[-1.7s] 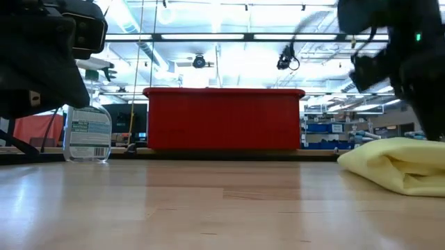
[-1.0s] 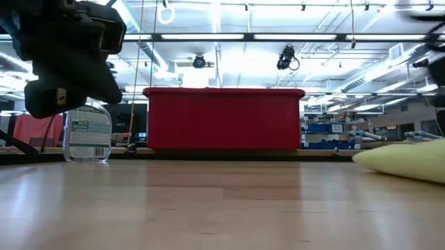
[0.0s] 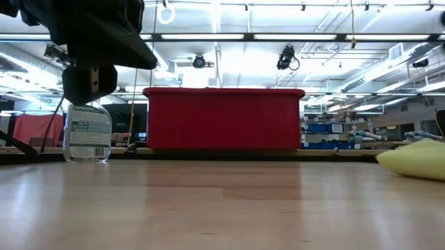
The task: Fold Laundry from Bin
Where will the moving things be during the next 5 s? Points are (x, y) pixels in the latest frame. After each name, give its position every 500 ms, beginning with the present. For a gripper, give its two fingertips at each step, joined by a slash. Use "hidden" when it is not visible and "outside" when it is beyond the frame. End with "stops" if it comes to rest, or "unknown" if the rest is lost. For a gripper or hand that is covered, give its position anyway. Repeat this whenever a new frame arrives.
robot's left gripper: (153, 67)/(154, 64) (157, 42)/(157, 39) (161, 23)/(161, 20) (179, 55)/(183, 47) (184, 53)/(188, 43) (180, 54)/(184, 46) (179, 58)/(183, 50) (182, 55)/(187, 40) (181, 64)/(187, 54) (177, 69)/(184, 59) (177, 69)/(184, 58)
robot's right gripper: outside outside (320, 83)/(320, 83) (241, 67)/(241, 67) (231, 77)/(231, 77) (245, 88)/(248, 89) (252, 92)/(255, 92) (252, 77)/(253, 78) (253, 89)/(255, 86) (270, 110)/(272, 107) (275, 113)/(276, 111)

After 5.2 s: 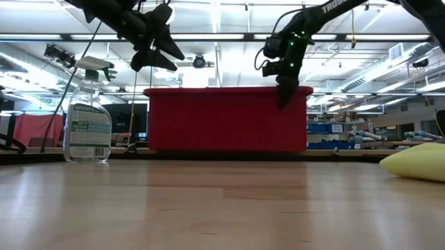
red plastic bin: (228, 119) (235, 117) (241, 114) (242, 112) (239, 110) (235, 112) stops
robot's left gripper: (177, 69)/(184, 59) (175, 71)/(182, 62) (175, 71)/(182, 62) (174, 74)/(181, 65) (189, 86)/(195, 75) (199, 79)/(206, 69) (183, 96)/(192, 89) (189, 94)/(197, 86) (189, 71)/(196, 62) (177, 79)/(184, 71) (175, 83)/(183, 75)
robot's right gripper: (280, 112)/(280, 112) (293, 106)/(293, 108) (305, 102)/(304, 105) (301, 88)/(304, 93) (281, 63)/(285, 70) (276, 80)/(282, 84) (260, 118)/(265, 121) (280, 128)/(285, 130) (275, 129)/(279, 130) (269, 127)/(274, 129) (258, 126)/(266, 129)

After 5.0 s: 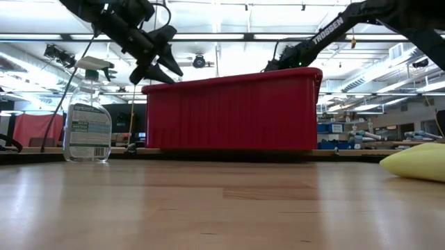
white button-up shirt: hidden hidden (261, 89) (267, 73) (288, 136) stops
robot's left gripper: (175, 83)/(183, 75) (175, 84)/(182, 76) (173, 62)/(178, 52) (175, 36)/(176, 23) (169, 42)/(168, 27) (169, 55)/(172, 43) (170, 60)/(176, 49) (169, 62)/(176, 51) (172, 75)/(180, 67) (187, 101)/(197, 97) (177, 104)/(186, 100)
robot's right gripper: (258, 126)/(266, 129) (266, 129)/(267, 129) (262, 29)/(263, 30) outside (249, 1)/(249, 20) (249, 79)/(256, 86) (253, 97)/(260, 100) (259, 101)/(266, 103) (259, 93)/(266, 96) (262, 93)/(268, 97) (267, 93)/(274, 94)

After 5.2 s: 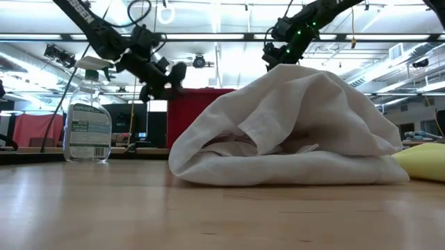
white button-up shirt: (288, 135) (288, 135) (288, 135) (281, 138) (253, 112) (244, 124) (240, 147) (240, 147) (237, 131) (234, 114) (227, 86)
robot's left gripper: (179, 99)/(187, 95) (172, 78)/(177, 68) (121, 99)/(123, 81) (122, 102)/(125, 85) (153, 72)/(158, 56) (148, 60)/(152, 41) (145, 68)/(150, 50) (168, 107)/(179, 90) (202, 108)/(208, 99) (203, 41)/(203, 40) outside
robot's right gripper: (263, 91)/(270, 94) (250, 82)/(259, 92) (275, 131)/(292, 138) (275, 146)/(276, 147) (225, 41)/(225, 41) (233, 47)/(232, 53) (233, 67)/(241, 81) (273, 112)/(288, 118) (274, 137)/(287, 144) (248, 70)/(249, 71) outside

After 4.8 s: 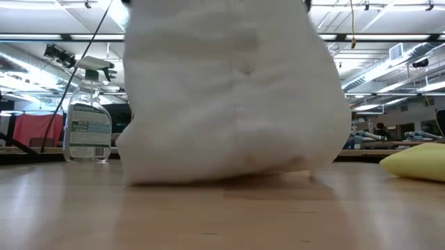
white button-up shirt: (229, 92) (225, 97) (222, 119) (222, 122) (222, 124) (222, 125) (222, 124) (222, 118) stops
robot's left gripper: outside outside outside outside outside outside (152, 11)/outside (151, 29)/(159, 2) outside (94, 35)/(96, 4) (78, 146)/(75, 127)
robot's right gripper: outside outside outside (248, 45)/(261, 59) (241, 107)/(250, 112) (251, 134)/(258, 138) (274, 160)/(279, 162) (252, 132)/(256, 134) (241, 120)/(246, 124) (250, 87)/(258, 95) (328, 72)/(329, 74)

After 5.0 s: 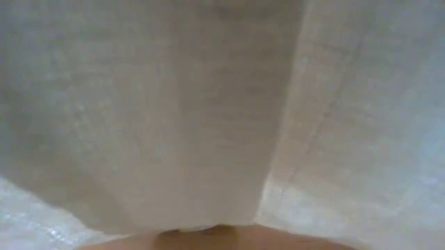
robot's left gripper: (78, 146)/(75, 127) (69, 108)/(63, 63) (115, 98)/(118, 61) (153, 75)/(155, 58) (129, 140)/(129, 130) outside (62, 32)/(61, 18) (119, 64)/(121, 56) (111, 72)/(113, 65) (128, 60)/(129, 55) (147, 38)/(148, 32)
robot's right gripper: (328, 72)/(329, 74) (347, 70)/(347, 71) (338, 75)/(339, 76) (360, 94)/(360, 94) (339, 177)/(339, 177) outside (324, 52)/(324, 53) (262, 116)/(263, 116) (282, 151)/(282, 151) (319, 167)/(319, 167) (292, 132)/(292, 132)

